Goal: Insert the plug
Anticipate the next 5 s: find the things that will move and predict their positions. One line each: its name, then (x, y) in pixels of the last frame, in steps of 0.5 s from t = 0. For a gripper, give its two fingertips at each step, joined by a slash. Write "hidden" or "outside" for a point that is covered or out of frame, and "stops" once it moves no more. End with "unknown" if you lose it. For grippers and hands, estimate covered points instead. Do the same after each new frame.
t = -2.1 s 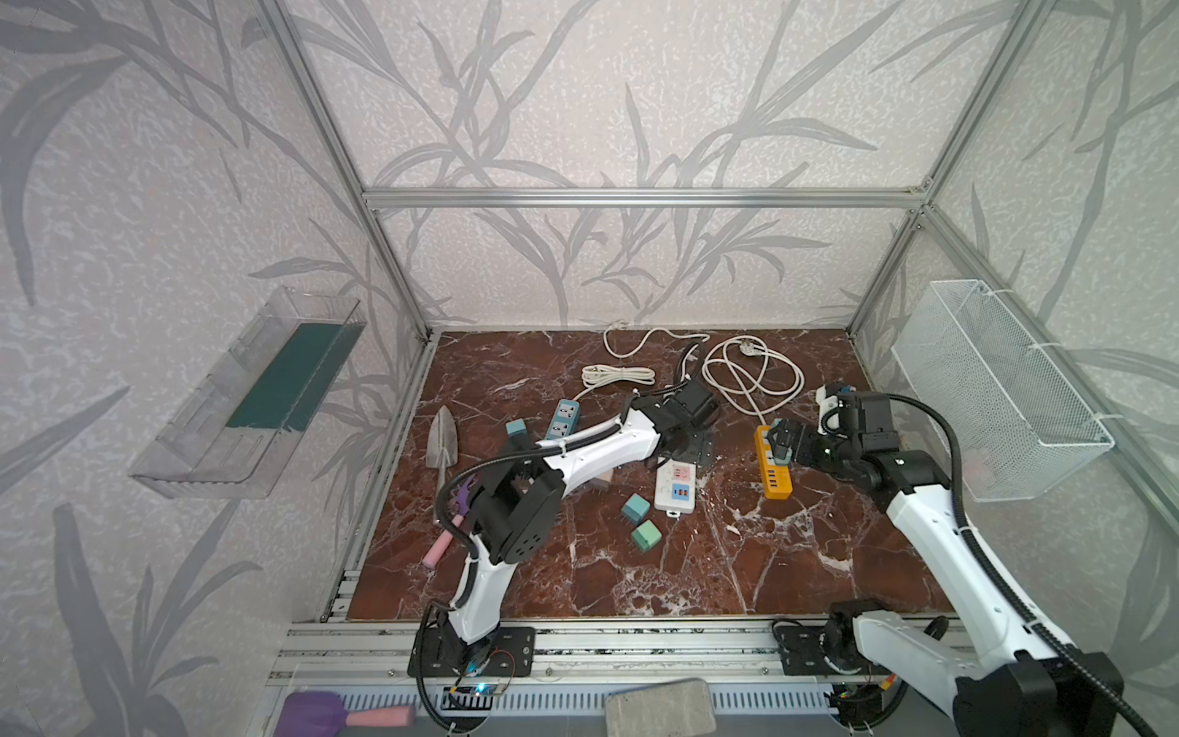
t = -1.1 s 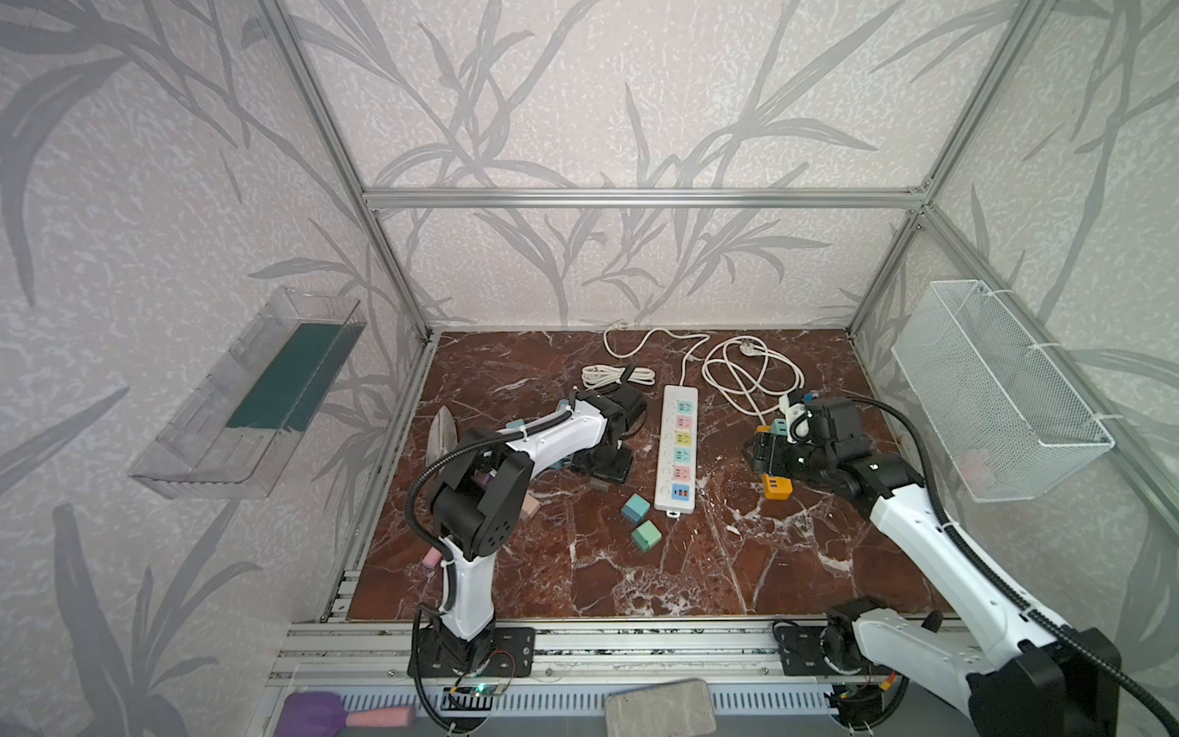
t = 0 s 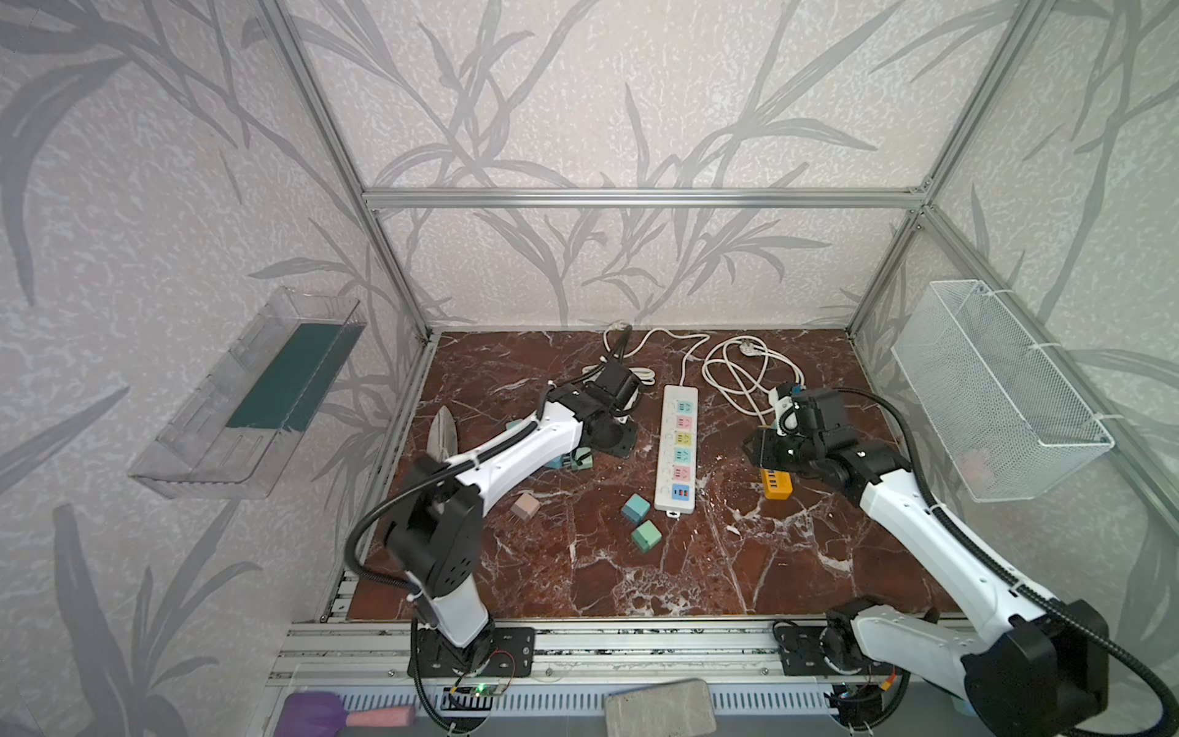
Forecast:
robot's left gripper: (615, 441)/(631, 446) (650, 449)/(662, 462) (664, 439)/(676, 454) (664, 441)/(676, 456) (663, 441)/(675, 456) (630, 409)/(666, 434) (590, 398)/(634, 408) stops
robot's right gripper: (742, 445)/(760, 448) (692, 427)/(703, 426) (669, 432)/(684, 430) (665, 440)/(674, 439) (659, 444)/(668, 443) (681, 424)/(692, 423) (686, 403)/(697, 403) stops

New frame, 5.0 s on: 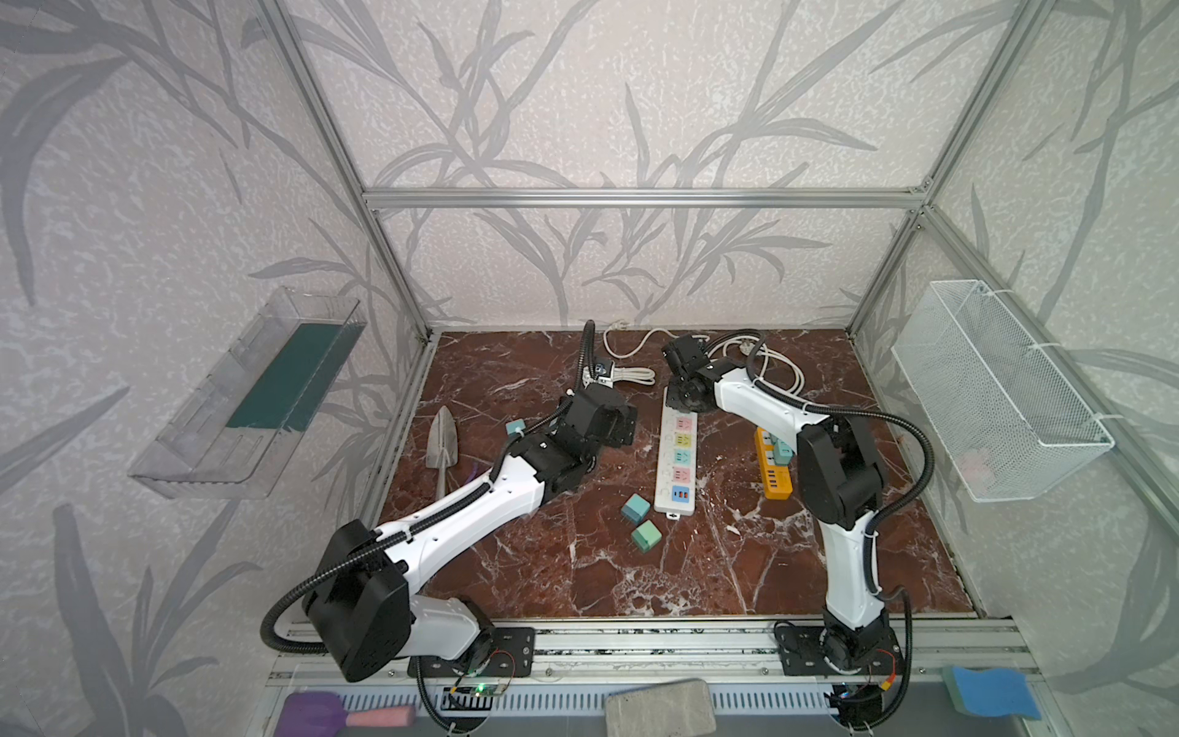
robot's right gripper: (682, 397)/(693, 398) (681, 396)/(691, 398) (681, 395)/(692, 397) (681, 388)/(692, 390) (681, 393)/(691, 395) (682, 396)/(692, 397) (681, 400)/(691, 402) (681, 401)/(692, 403) (675, 404)/(697, 405) (690, 381)/(712, 383) (689, 394)/(710, 396)

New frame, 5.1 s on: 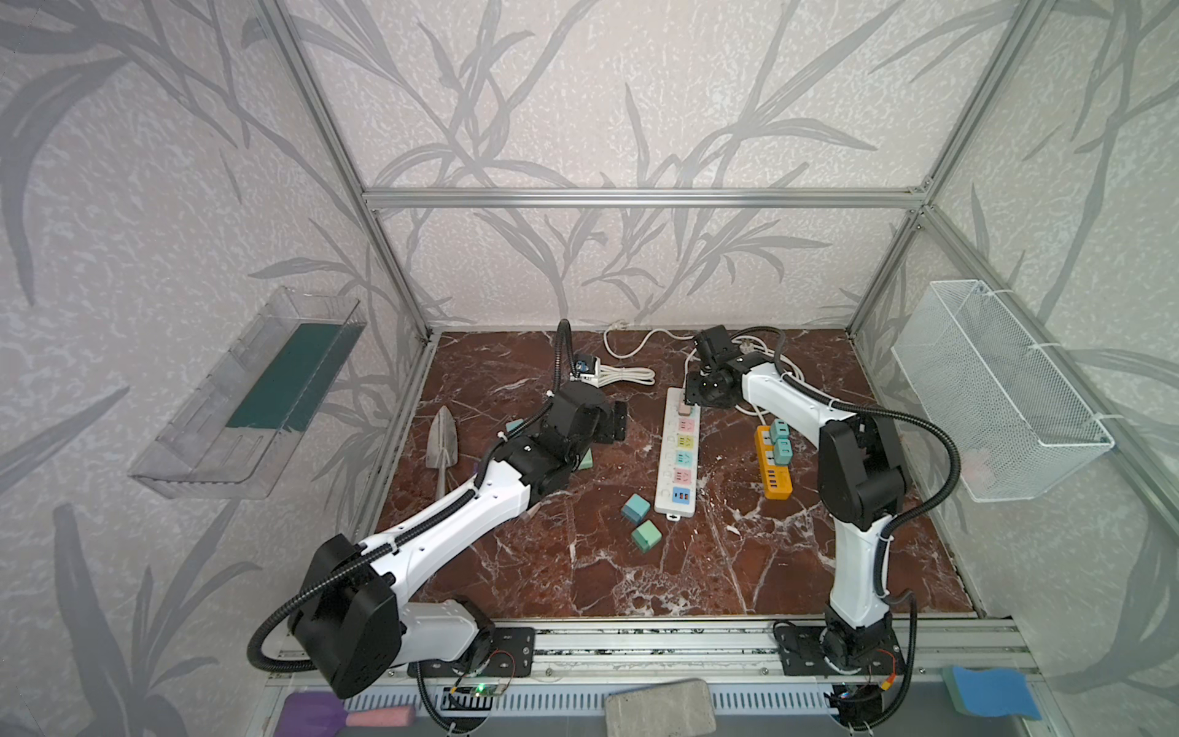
teal plug adapter: (636, 507) (636, 507) (636, 507) hidden (633, 509) (632, 509) (613, 492) (613, 492) hidden (658, 435) (658, 460)
robot's left gripper: (579, 396)/(622, 401) (587, 412)/(626, 421) (615, 471)/(641, 487) (624, 499)/(646, 516) (631, 496)/(649, 512) (625, 499)/(643, 514) (610, 486)/(631, 497) (609, 488)/(629, 499) (611, 494)/(624, 502) (639, 445)/(652, 454) (658, 456)/(669, 471)
robot's right gripper: (689, 394)/(710, 396) (706, 389)/(729, 391) (715, 455)/(745, 451) (719, 448)/(748, 445) (721, 451)/(750, 448) (722, 452)/(751, 450) (723, 450)/(752, 448) (726, 448)/(755, 446) (727, 448)/(756, 446) (738, 451)/(739, 451) (677, 458)/(693, 456)

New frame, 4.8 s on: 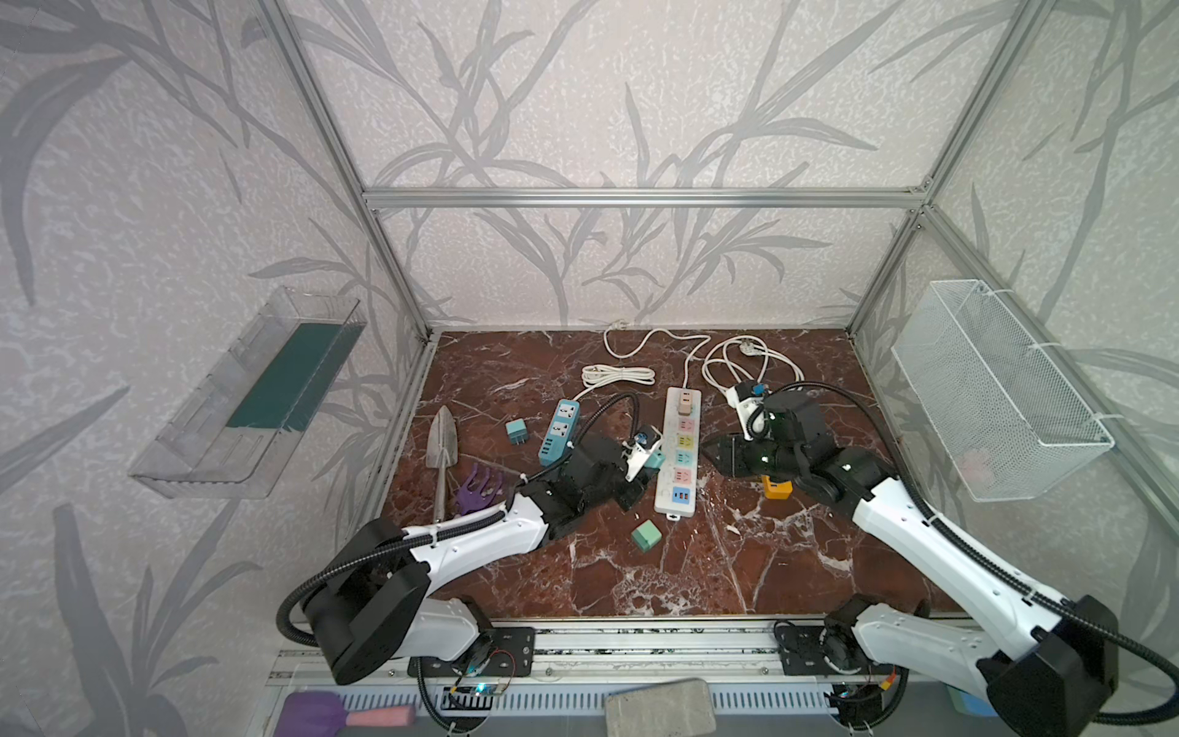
robot's left gripper: (648, 458)/(659, 471) (665, 460)/(675, 475) (666, 458)/(676, 473) (664, 457)/(674, 472) (661, 453)/(676, 474) (618, 402)/(653, 422) (582, 392)/(623, 402) stops
robot's right gripper: (701, 449)/(716, 448) (664, 458)/(677, 456) (668, 460)/(682, 457) (665, 461)/(674, 459) (667, 459)/(675, 457) (686, 417)/(696, 417) (681, 411)/(691, 411) stops

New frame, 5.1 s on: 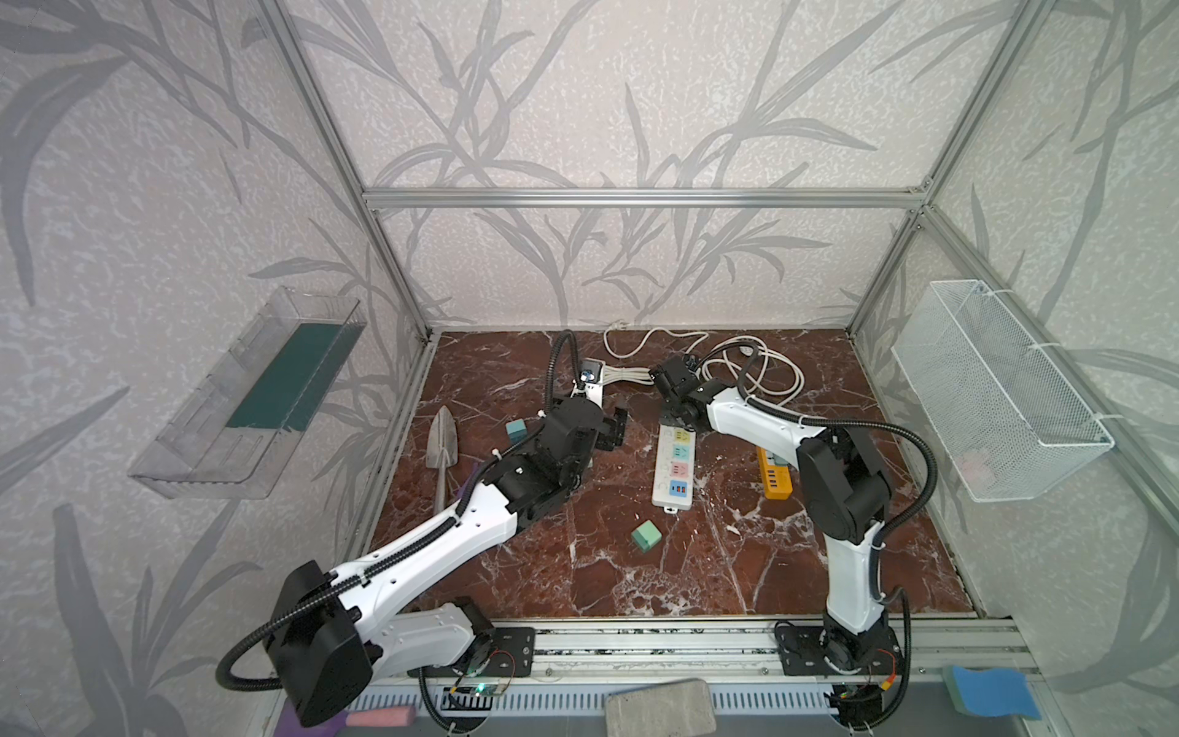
robot's left gripper: (581, 390)/(621, 399) (580, 389)/(620, 397) (579, 389)/(620, 397) (580, 389)/(620, 398) (580, 389)/(620, 398) (581, 391)/(621, 400) (586, 395)/(624, 405) (594, 437)/(628, 455) (622, 513)/(647, 539) (636, 526)/(658, 549) (639, 528)/(657, 546)
robot's right gripper: (677, 412)/(688, 414) (677, 413)/(687, 414) (683, 425)/(693, 426) (675, 433)/(694, 433) (678, 415)/(701, 415) (684, 413)/(704, 413) (686, 412)/(708, 413) (713, 438)/(738, 436) (724, 450)/(751, 448) stops

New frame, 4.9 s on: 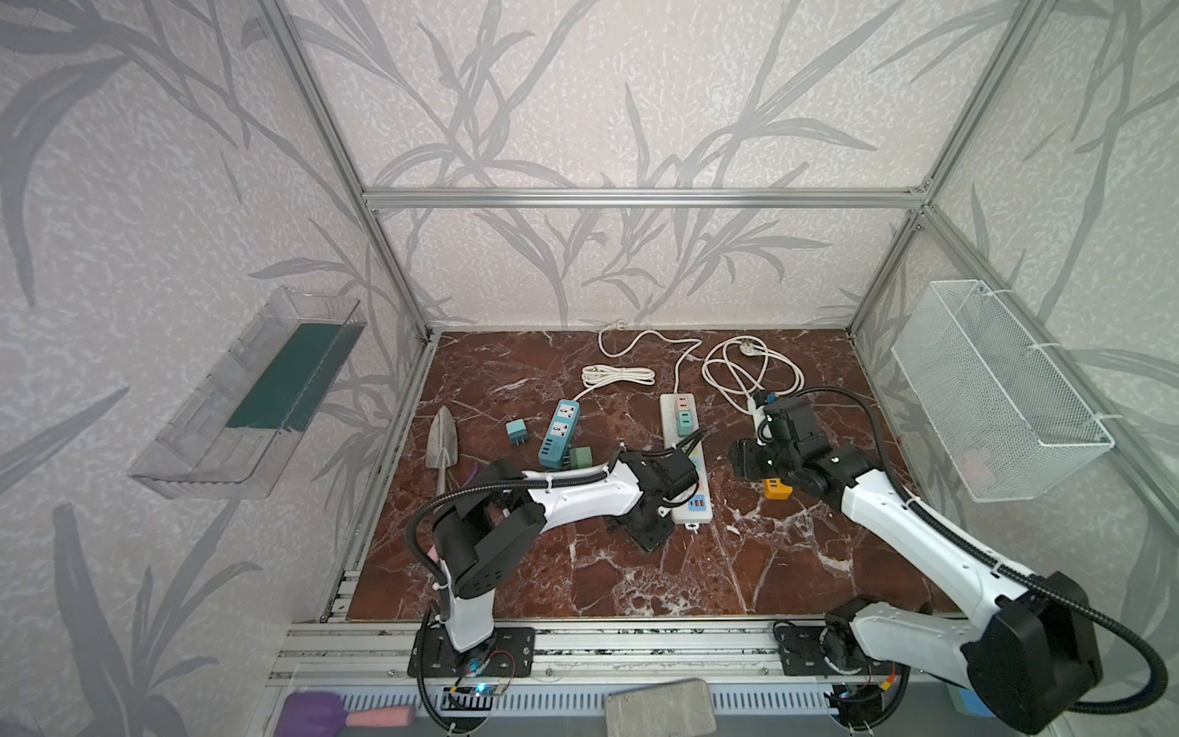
robot's left gripper: (639, 528)/(657, 546) (638, 532)/(654, 548) (641, 527)/(653, 540) (658, 457)/(671, 471) (660, 453)/(672, 468) (666, 452)/(679, 467) (671, 458)/(683, 474) (671, 462)/(682, 478) (669, 463)/(681, 478) (625, 410)/(664, 433) (596, 401)/(638, 413)
robot's right gripper: (730, 453)/(757, 452) (730, 453)/(757, 452) (732, 448)/(757, 447) (731, 431)/(740, 430) (669, 453)/(685, 445) (684, 446)/(696, 443) (685, 449)/(698, 446) (671, 466)/(681, 463) (671, 467)/(679, 463) (690, 432)/(700, 430) (692, 434)/(702, 433)

